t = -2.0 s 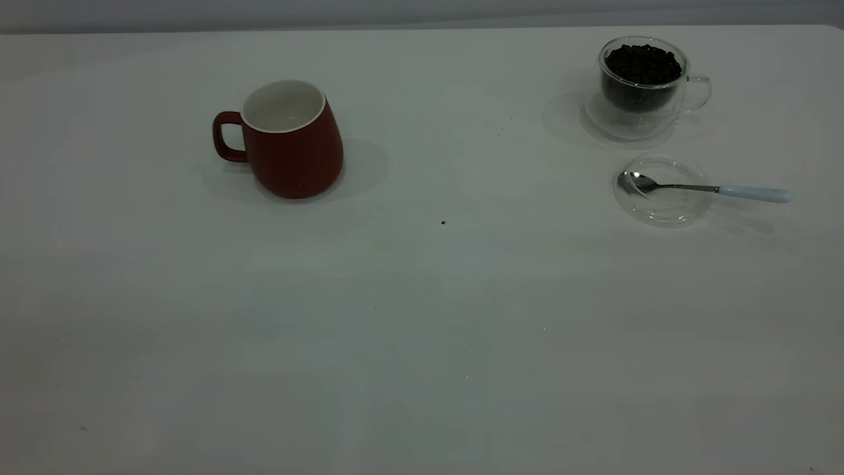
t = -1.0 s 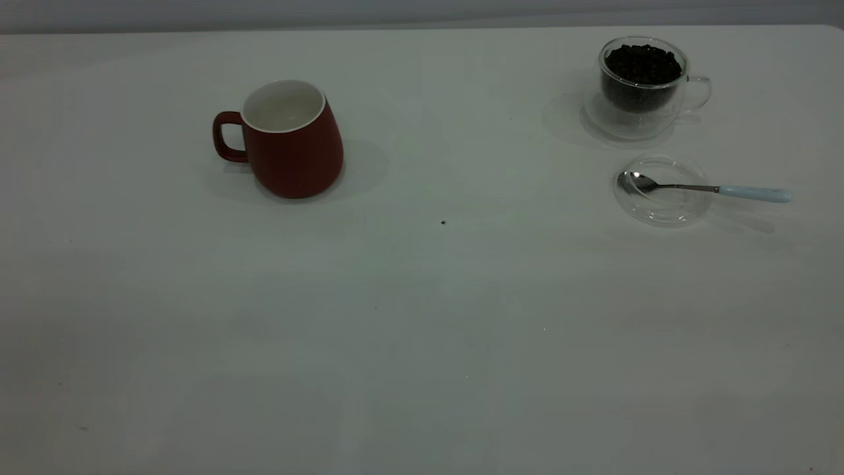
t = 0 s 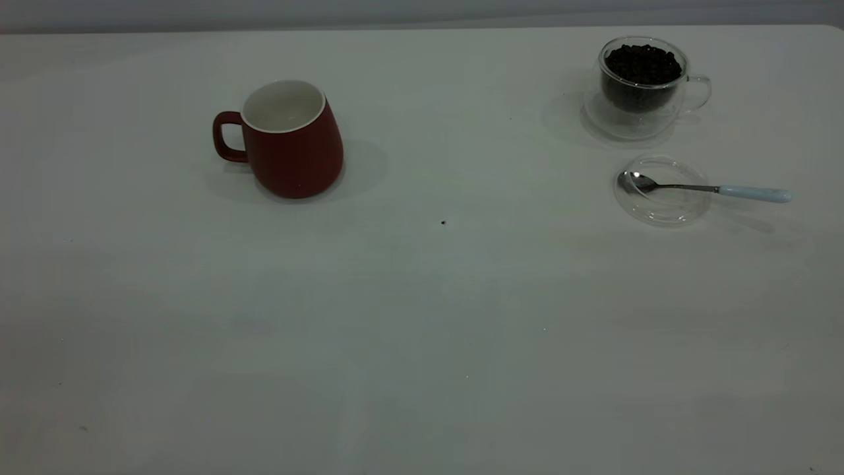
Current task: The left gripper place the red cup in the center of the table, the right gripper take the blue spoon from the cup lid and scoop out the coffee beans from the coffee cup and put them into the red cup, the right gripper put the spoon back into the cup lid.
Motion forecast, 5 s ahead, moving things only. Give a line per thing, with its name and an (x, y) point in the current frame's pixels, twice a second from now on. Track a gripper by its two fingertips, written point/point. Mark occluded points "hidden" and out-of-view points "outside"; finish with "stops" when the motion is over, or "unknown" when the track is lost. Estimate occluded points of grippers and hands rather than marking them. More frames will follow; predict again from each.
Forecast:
red cup: (287, 139) (287, 139) (287, 139) (287, 139) (287, 139) (287, 139) (287, 139) (287, 139) (287, 138) (287, 138) (321, 143)
robot's left gripper: outside outside outside outside (14, 55)/(72, 60) (166, 92)/(208, 108) (177, 99)/(201, 129) (190, 115)/(188, 153) (209, 137)/(204, 174) (221, 156)/(215, 193) (285, 154)/(274, 194)

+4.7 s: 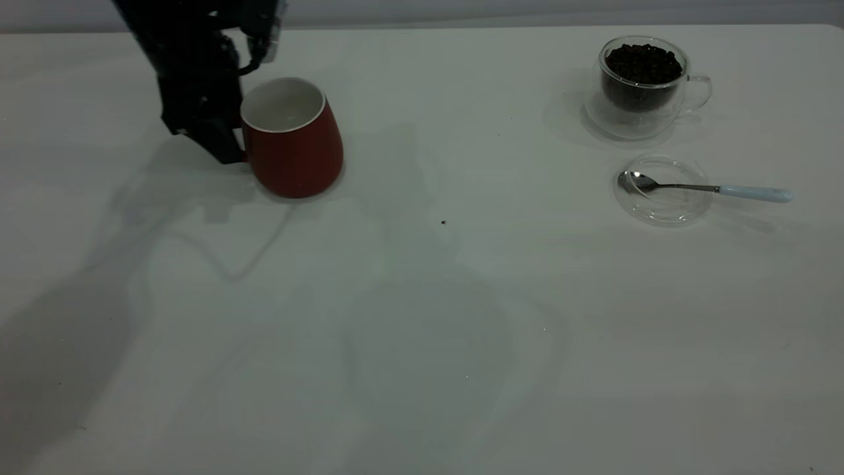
red cup: (287, 137) (348, 147) (409, 157) stops
robot's left gripper: (240, 153)/(233, 191) (327, 155)/(314, 196) (371, 159)/(363, 201) (310, 68)/(299, 107) outside outside outside outside outside outside outside

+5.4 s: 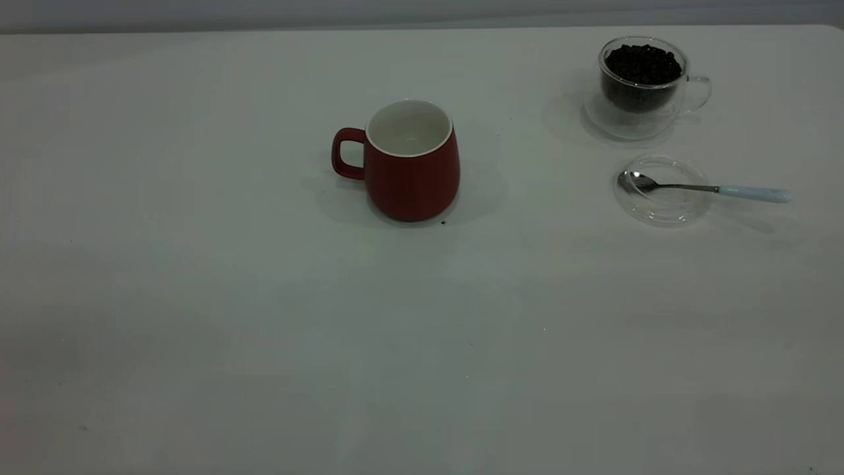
robot's right gripper: outside outside outside (767, 68)/(824, 90) outside outside (819, 148)/(843, 196) (789, 167)/(809, 212) (756, 172)/(770, 218) (738, 175)/(753, 217) (738, 180)/(751, 216)

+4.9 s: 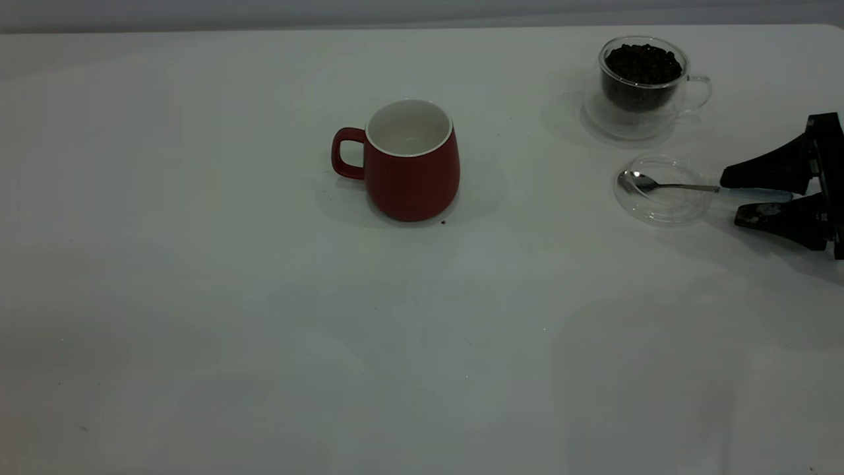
blue-handled spoon: (704, 189) (702, 187) (701, 186) (699, 185) (745, 42) (737, 16) (723, 45) (713, 57) (704, 68) (700, 70) (699, 62)
clear glass cup lid: (662, 190) (657, 188) (652, 186) (648, 183) (641, 188) stops
robot's right gripper: (738, 179)/(751, 217) (740, 186)/(748, 211) (741, 187)/(744, 198) (742, 188)/(744, 196) (801, 34)/(803, 43) outside/(795, 8) (759, 36)/(763, 44) (742, 43)/(746, 51) (735, 52)/(739, 60) (729, 61)/(733, 69) (732, 52)/(735, 60)

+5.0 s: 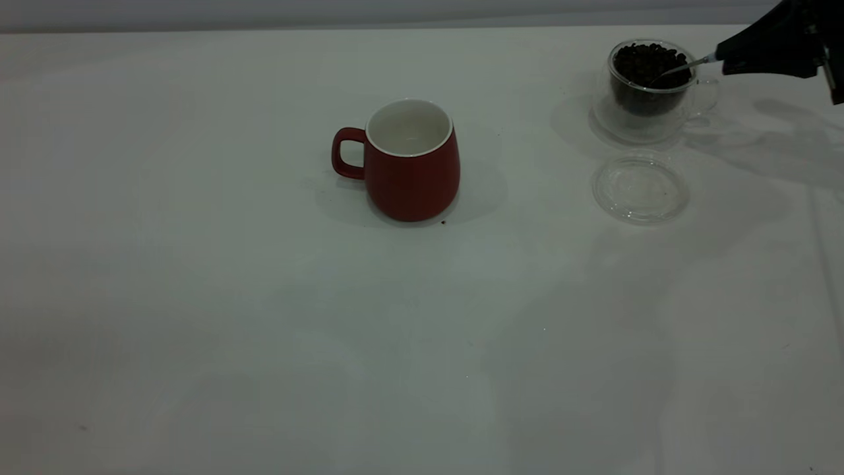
blue-handled spoon: (699, 62) (715, 58) (721, 46) (725, 32) (703, 13) (636, 0) (538, 5) (487, 33) (467, 81) (468, 86) (471, 88)
spoonful of coffee beans: (641, 74) (647, 71) (651, 58) (653, 40) (633, 17) (567, 5) (469, 18) (418, 51) (400, 102) (401, 113) (403, 121)
single coffee bean: hidden hidden hidden hidden (602, 67) (534, 114) (485, 122) stops
robot's right gripper: (732, 52)/(735, 60) (756, 46)/(759, 55) (761, 37)/(763, 46) (766, 23)/(767, 33) outside outside outside/(565, 9) (523, 15)/(526, 24) (501, 76)/(505, 85) (499, 84)/(502, 90) (504, 90)/(506, 92)

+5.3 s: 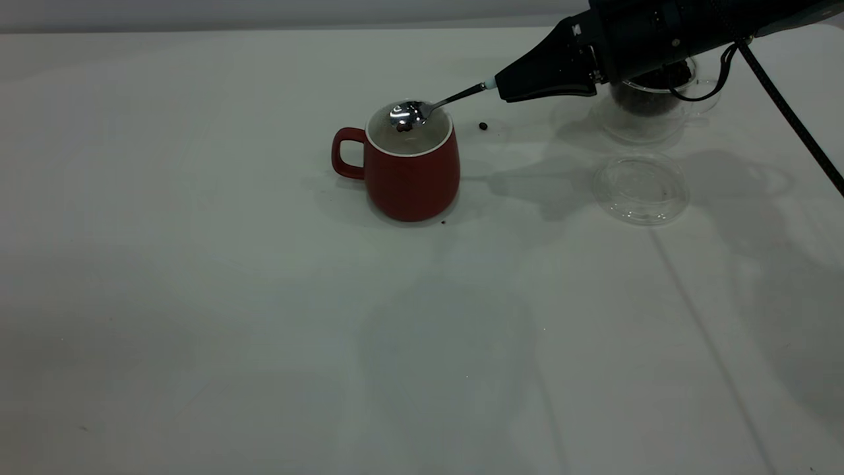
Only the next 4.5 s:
blue-handled spoon: (473, 90) (483, 62) hidden hidden (725, 111) (710, 137) (695, 163) (683, 184) stops
robot's right gripper: (505, 91)/(507, 93) (516, 66)/(519, 67) outside outside (766, 108)/(770, 116) (728, 174)/(731, 181) (717, 180)/(720, 188) (711, 170)/(725, 206) (708, 181)/(727, 223) (705, 216)/(726, 259)

